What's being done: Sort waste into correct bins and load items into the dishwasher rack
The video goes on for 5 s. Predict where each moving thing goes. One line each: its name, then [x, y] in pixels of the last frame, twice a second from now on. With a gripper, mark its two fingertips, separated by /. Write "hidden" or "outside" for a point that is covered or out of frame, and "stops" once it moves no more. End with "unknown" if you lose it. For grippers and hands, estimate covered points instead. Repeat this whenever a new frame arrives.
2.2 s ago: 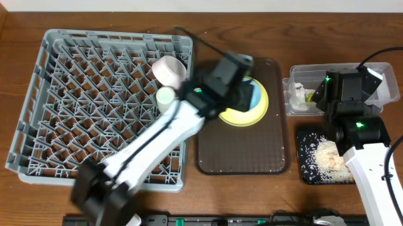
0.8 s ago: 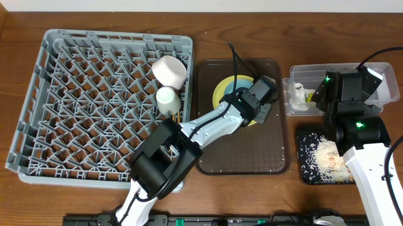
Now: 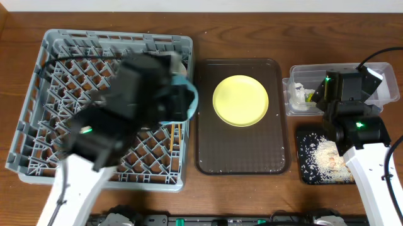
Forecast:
light blue bowl: [178, 100] [180, 116] [172, 120] [166, 124] [166, 125] [165, 126] [165, 126] [163, 125] [156, 124] [150, 125] [149, 126]
robot's left gripper: [193, 96]/[194, 96] [184, 108]/[185, 108] [161, 115]/[161, 115] [162, 113]/[162, 112] [168, 115]/[168, 115] [158, 115]/[159, 106] [145, 106]/[147, 97] [166, 121]/[166, 121] [160, 136]/[162, 135] [150, 127]/[156, 125] [138, 122]/[140, 121]

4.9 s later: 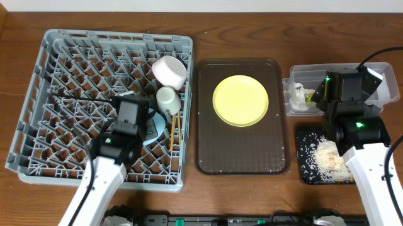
robot's left gripper: [138, 123]/[140, 123] [151, 121]/[152, 121] [148, 136]/[161, 136] [140, 131]/[166, 137] [138, 127]/[160, 137] [140, 127]/[162, 135] [139, 127]/[154, 134] [139, 127]/[157, 133] [150, 120]/[173, 126] [134, 140]/[145, 139] [141, 145]/[145, 145]

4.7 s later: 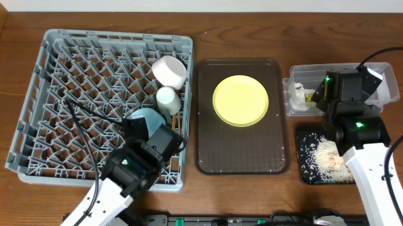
light blue bowl: [146, 126] [145, 126] [144, 117] hidden hidden hidden hidden hidden [145, 120] stops
robot's left gripper: [133, 148]/[137, 148] [147, 142]/[150, 142] [148, 132]/[151, 131] [149, 113]/[150, 112] [150, 116]/[150, 116] [164, 120]/[165, 120] [158, 109]/[166, 108] [183, 88]/[197, 88] [232, 97]/[243, 100] [211, 97]/[222, 99] [214, 107]/[215, 107]

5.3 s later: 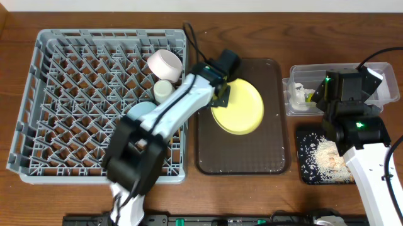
yellow plate: [237, 106] [181, 51] [113, 51] [121, 56] [127, 60] [131, 65] [134, 69] [137, 71] [136, 70] [138, 67] [144, 70]
robot's left gripper: [211, 100]/[212, 100] [142, 58]/[143, 58] [97, 56]/[97, 56] [105, 57]/[106, 57] [120, 60]/[120, 60] [160, 67]/[171, 71] [146, 61]/[168, 62] [113, 63]/[129, 58] [118, 69]/[128, 67] [122, 61]/[126, 61] [156, 62]/[173, 66]

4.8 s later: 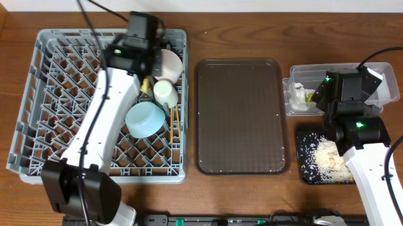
yellow plate: [140, 68] [150, 74] [154, 73] stops
robot's left gripper: [142, 61]/[151, 62] [160, 62]/[181, 67] [113, 57]/[145, 50] [95, 62]/[128, 50] stops
robot's right gripper: [332, 87]/[364, 107] [332, 87]/[364, 107] [332, 87]/[364, 108] [332, 87]/[364, 108] [332, 87]/[364, 107] [333, 87]/[366, 108] [365, 97]/[398, 124] [396, 131]/outside [353, 121]/[384, 127] [310, 120]/[341, 124] [295, 128]/[329, 129]

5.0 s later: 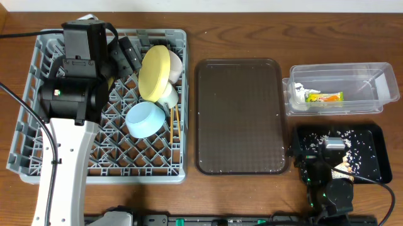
robot's left gripper: [95, 62]/[129, 49] [95, 62]/[129, 49] [95, 62]/[129, 49] [92, 64]/[127, 51] [78, 110]/[116, 98] [92, 156]/[124, 147] [101, 123]/[131, 119] [115, 127]/[143, 124] [115, 128]/[146, 128] stops

